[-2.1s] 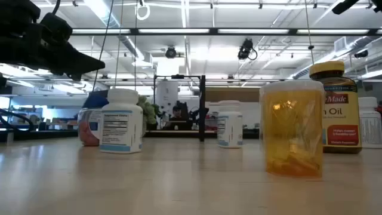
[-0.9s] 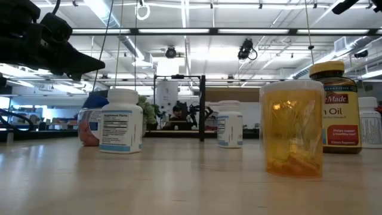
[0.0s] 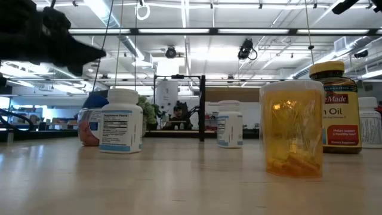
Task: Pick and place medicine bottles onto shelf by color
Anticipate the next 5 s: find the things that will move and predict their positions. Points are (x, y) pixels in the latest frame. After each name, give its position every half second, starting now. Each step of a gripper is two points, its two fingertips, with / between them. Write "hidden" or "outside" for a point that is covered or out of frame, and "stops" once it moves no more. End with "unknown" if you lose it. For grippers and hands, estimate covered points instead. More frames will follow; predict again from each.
robot's left gripper: (107, 52)/(106, 51) outside outside outside outside outside outside outside outside outside outside
robot's right gripper: outside outside outside (296, 24)/(296, 24) outside (283, 1)/(283, 2) outside/(321, 17) (329, 47)/(316, 63) (323, 65)/(316, 74) (318, 73)/(317, 80) (320, 81)/(320, 87)

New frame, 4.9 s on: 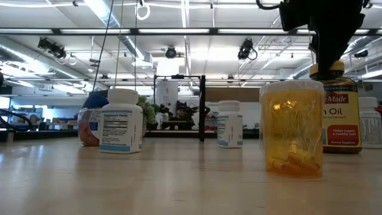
yellow-capped fish oil bottle: (332, 109) (319, 86) (307, 64) (285, 50) (280, 59) (287, 67) (296, 75) (294, 78) stops
robot's right gripper: (320, 80)/(318, 86) (323, 82)/(323, 86) (304, 43)/(308, 52) (279, 29)/(290, 35) (272, 39)/(284, 42) (290, 50)/(303, 50) (288, 58)/(300, 57) (286, 60)/(299, 59) (285, 61)/(301, 59) (285, 57)/(302, 56) (286, 39)/(304, 41)

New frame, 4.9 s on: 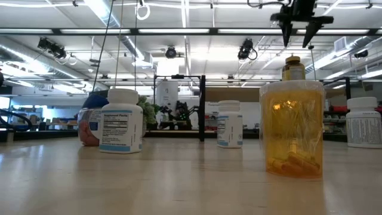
white bottle with black text: (364, 123) (364, 123) (364, 123) (364, 123) (364, 123) (364, 123) (359, 119) (335, 97) (310, 76) (300, 68) (298, 69)
robot's right gripper: (286, 44)/(304, 45) (281, 23)/(299, 29) (295, 36)/(316, 43) (336, 70)/(362, 68) (342, 99)/(366, 95) (343, 113)/(369, 109) (351, 116)/(369, 113) (343, 90)/(358, 89) (301, 58)/(316, 59) (291, 58)/(304, 59) (295, 59)/(305, 61)

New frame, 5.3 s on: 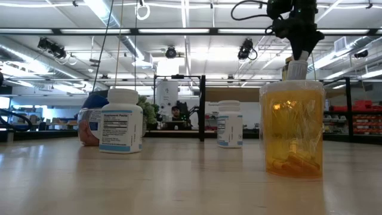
white bottle with black text: (298, 69) (306, 69) (311, 72) (311, 75) stops
robot's left gripper: outside outside outside outside outside outside outside outside (144, 12)/outside (137, 3)/outside outside
robot's right gripper: (297, 59)/(304, 61) (309, 57)/(315, 59) (309, 65)/(317, 66) (307, 65)/(317, 67) (303, 59)/(315, 60) (297, 47)/(310, 50) (296, 49)/(310, 50) (271, 29)/(281, 39) (248, 8)/(255, 23) (235, 68)/(238, 75) (222, 86)/(228, 91)

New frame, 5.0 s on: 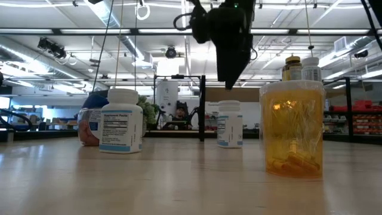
small white bottle with blue label: (230, 124) (230, 124) (230, 124) (229, 124) (231, 121) (234, 107) (253, 69) (263, 56) (263, 63) (264, 77) (265, 83)
robot's right gripper: (222, 86)/(228, 91) (224, 104)/(231, 105) (233, 116)/(238, 116) (227, 115)/(233, 116) (228, 113)/(234, 113) (234, 100)/(239, 102) (259, 52)/(267, 56) (261, 48)/(269, 51) (267, 51)/(275, 52) (261, 71)/(267, 72) (265, 74)/(270, 75)

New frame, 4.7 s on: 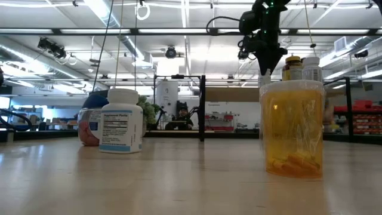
robot's left gripper: outside outside outside outside (143, 32)/(146, 22) (97, 69)/(106, 60) (89, 91)/(97, 87) (94, 100)/(100, 96) (99, 108)/(106, 103) (100, 113)/(105, 110) (100, 117)/(102, 114)
robot's right gripper: (263, 73)/(269, 74) (264, 74)/(269, 75) (264, 74)/(270, 75) (254, 51)/(261, 53) (237, 28)/(244, 35) outside/(235, 12) outside outside outside stops

